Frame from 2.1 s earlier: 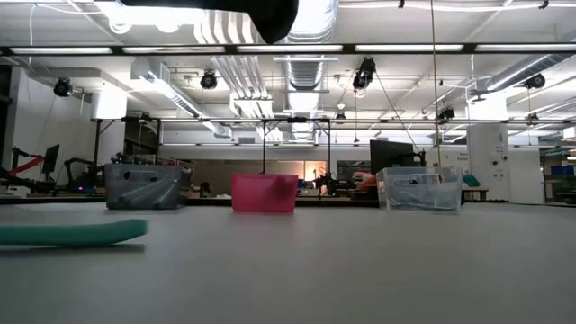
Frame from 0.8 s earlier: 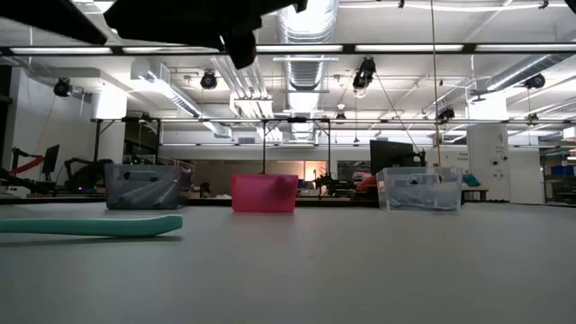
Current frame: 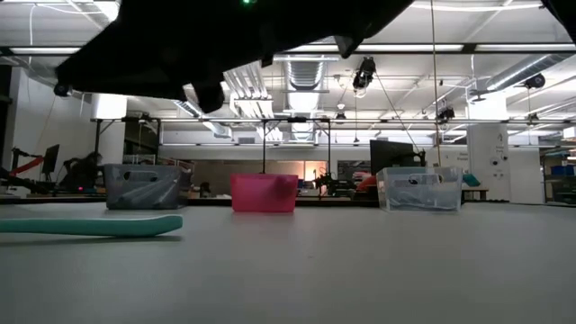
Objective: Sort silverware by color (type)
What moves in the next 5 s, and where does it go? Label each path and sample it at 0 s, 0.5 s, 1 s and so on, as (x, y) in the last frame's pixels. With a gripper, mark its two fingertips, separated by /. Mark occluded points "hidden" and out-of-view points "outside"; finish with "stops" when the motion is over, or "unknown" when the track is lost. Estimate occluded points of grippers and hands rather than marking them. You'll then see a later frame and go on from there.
teal-handled utensil: (52, 226) (52, 226) (52, 226) (52, 226) (53, 226) (60, 226) (127, 165) (198, 108) (251, 123) (278, 149) (279, 158)
robot's right gripper: (69, 68)/(78, 73) (30, 146)/(41, 148) (56, 142)/(65, 144) (42, 198)/(80, 193) (56, 263)/(87, 248) (70, 257)/(77, 254) (137, 167)/(141, 168) (199, 110)/(202, 112) (239, 123)/(242, 124) (273, 149)/(277, 150) (278, 154)/(282, 154)

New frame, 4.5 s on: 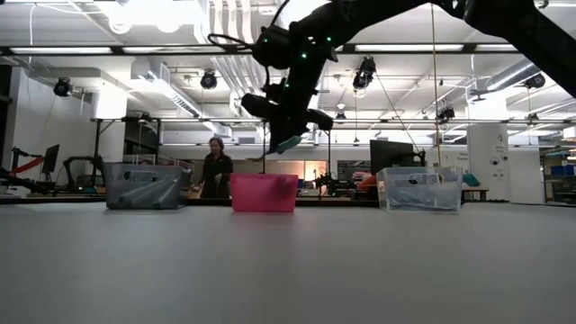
teal-handled utensil: (278, 149) (279, 158) (279, 166) (280, 171) (281, 171) (278, 185) stops
robot's right gripper: (273, 149)/(277, 150) (278, 154)/(282, 154) (282, 166)/(285, 166) (277, 171)/(281, 171) (275, 171)/(281, 172) (275, 171)/(282, 172) (273, 167)/(280, 168) (219, 107)/(224, 107) (237, 80)/(240, 80) (294, 76)/(295, 77) (329, 73)/(329, 74)

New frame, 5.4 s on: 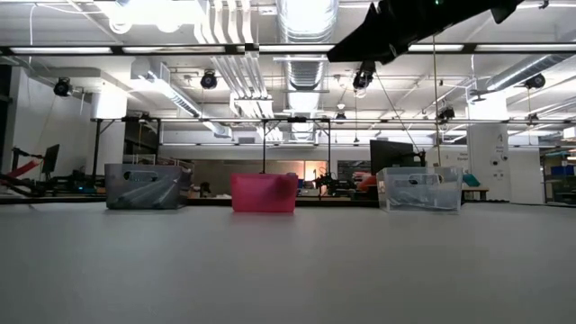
robot's left gripper: outside (201, 45)/(197, 42) (179, 58)/(176, 55) (164, 65)/(162, 62) (152, 67)/(149, 63) (144, 85)/(141, 80) (146, 107)/(144, 104) (146, 124)/(148, 121) (147, 130)/(148, 127) stops
robot's right gripper: (327, 58)/(327, 59) (353, 70)/(353, 71) (380, 86)/(380, 87) (408, 98)/(408, 100) (428, 105)/(428, 106) (439, 109)/(439, 110) (438, 116)/(438, 117) stops

